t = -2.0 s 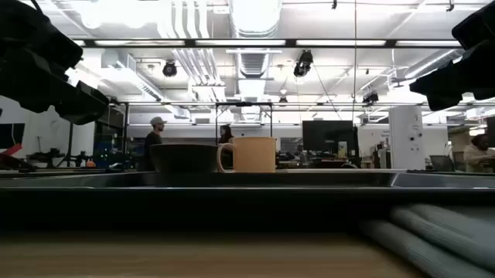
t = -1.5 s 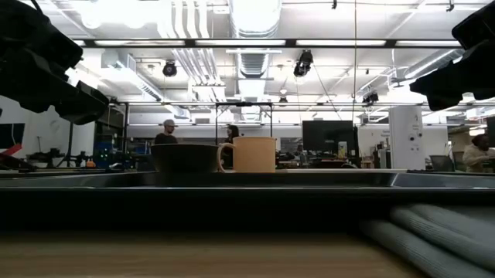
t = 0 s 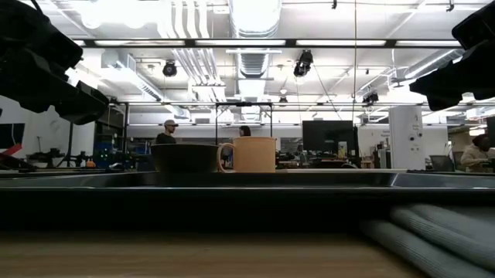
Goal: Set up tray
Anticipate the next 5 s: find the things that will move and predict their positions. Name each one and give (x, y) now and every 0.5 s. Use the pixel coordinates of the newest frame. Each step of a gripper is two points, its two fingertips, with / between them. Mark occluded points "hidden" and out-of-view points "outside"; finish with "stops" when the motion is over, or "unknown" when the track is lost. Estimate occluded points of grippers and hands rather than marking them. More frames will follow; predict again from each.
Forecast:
robot's left gripper: (93, 113)/(73, 104) (94, 113)/(73, 106) (94, 113)/(73, 107) (94, 111)/(73, 104) (114, 86)/(100, 73) (177, 53)/(181, 50) (217, 98)/(224, 97) (241, 114)/(247, 113) (236, 122)/(241, 121) (237, 139)/(243, 139) (243, 141)/(245, 141)
robot's right gripper: (416, 86)/(409, 89) (416, 85)/(409, 89) (413, 76)/(408, 80) (400, 56)/(397, 63) (374, 11)/(372, 19) (353, 49)/(355, 54) (354, 51)/(355, 55) (360, 64)/(361, 67) (362, 71)/(363, 74) stops

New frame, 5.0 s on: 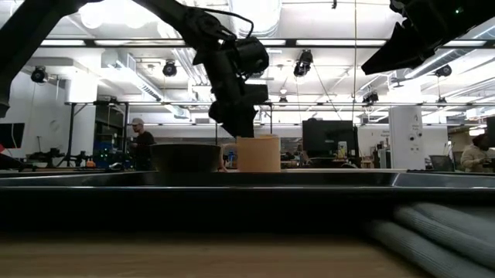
peach mug: (255, 155) (252, 111) (207, 93) (166, 119) (164, 140) (162, 150) (162, 154) stops
robot's left gripper: (243, 141)/(245, 141) (238, 101)/(238, 101) (207, 89)/(207, 89) (159, 115)/(159, 115) (160, 135)/(160, 135) (160, 137)/(161, 137) (163, 111)/(164, 110) (179, 43)/(179, 40) (171, 36)/(171, 32) (167, 40)/(167, 37) (167, 39)/(166, 36)
robot's right gripper: (361, 70)/(363, 73) (362, 71)/(363, 74) (364, 77)/(365, 80) (361, 71)/(362, 74) (359, 68)/(361, 72) (360, 72)/(362, 75) (361, 75)/(363, 78) (388, 109)/(404, 110) (384, 138)/(405, 138) (394, 174)/(418, 171) (394, 181)/(410, 179)

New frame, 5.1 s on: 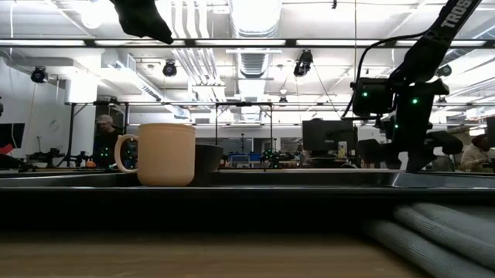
white plate: (344, 174) (335, 169) (326, 130) (318, 83) (320, 47) (298, 65) (269, 110) (259, 175) (265, 179) (272, 180) (271, 180)
robot's left gripper: (167, 39)/(166, 36) (165, 43)/(165, 40) (156, 53)/(155, 50) (147, 57)/(146, 54) (146, 32)/(145, 29) (142, 32)/(140, 28) (136, 41)/(134, 37) stops
robot's right gripper: (397, 180)/(408, 179) (391, 170)/(391, 170) (376, 122)/(376, 122) (348, 92)/(348, 92) (320, 83)/(320, 83) (303, 114)/(303, 114) (290, 153)/(290, 153) (288, 168)/(288, 168) (292, 176)/(292, 176) (285, 168)/(287, 170) (260, 95)/(264, 103)

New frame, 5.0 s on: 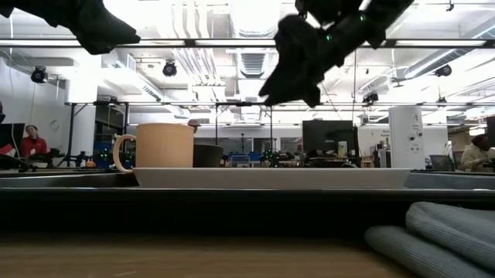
dark bowl: (186, 161) (186, 161) (186, 161) (186, 161) (187, 161) (192, 158) (205, 122) (246, 50) (265, 65) (270, 107) (273, 126)
robot's left gripper: (136, 40)/(134, 37) (135, 51)/(134, 47) (135, 51)/(134, 47) (135, 50)/(133, 46) (134, 50)/(133, 46) (135, 50)/(133, 46) (131, 56)/(129, 52) stops
robot's right gripper: (260, 95)/(264, 103) (238, 102)/(250, 110) (204, 125)/(221, 130) (211, 133)/(231, 137) (210, 151)/(229, 154) (215, 157)/(221, 158) (229, 121)/(229, 121) (274, 54)/(274, 54) (262, 91)/(262, 92) (275, 136)/(275, 136) (274, 144)/(274, 144)

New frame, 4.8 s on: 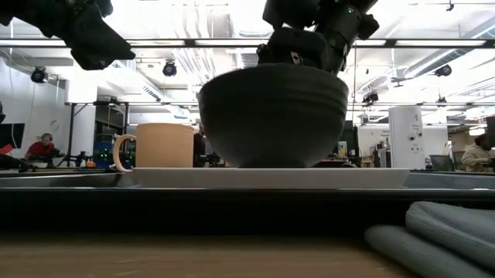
white plate: (271, 180) (271, 180) (271, 180) (271, 180) (271, 180) (259, 180) (238, 180) (232, 180) stops
dark bowl: (273, 118) (274, 139) (271, 140) (268, 141) (266, 142) (256, 142) (237, 142) (233, 142) stops
robot's left gripper: (131, 55)/(129, 51) (132, 53)/(130, 48) (131, 52)/(129, 47) (130, 51)/(128, 46) (129, 52)/(127, 47) (129, 52)/(127, 47) (129, 51)/(127, 47) (129, 51)/(126, 46) (156, 48)/(156, 42) (190, 1)/outside outside
robot's right gripper: (278, 142)/(279, 143) (276, 148)/(276, 148) (266, 139)/(267, 140) (265, 104)/(267, 109) (395, 140)/(382, 141) (402, 184)/(388, 179) (377, 177)/(367, 174) (462, 47)/(431, 78) outside (429, 21)/(415, 28) outside

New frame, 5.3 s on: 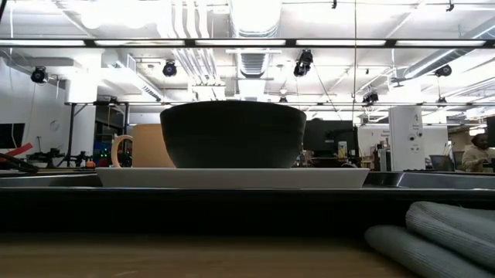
folded gray napkin: (445, 241) (445, 241) (445, 241) (445, 241) (445, 241) (445, 241) (443, 232) (439, 218) hidden hidden hidden

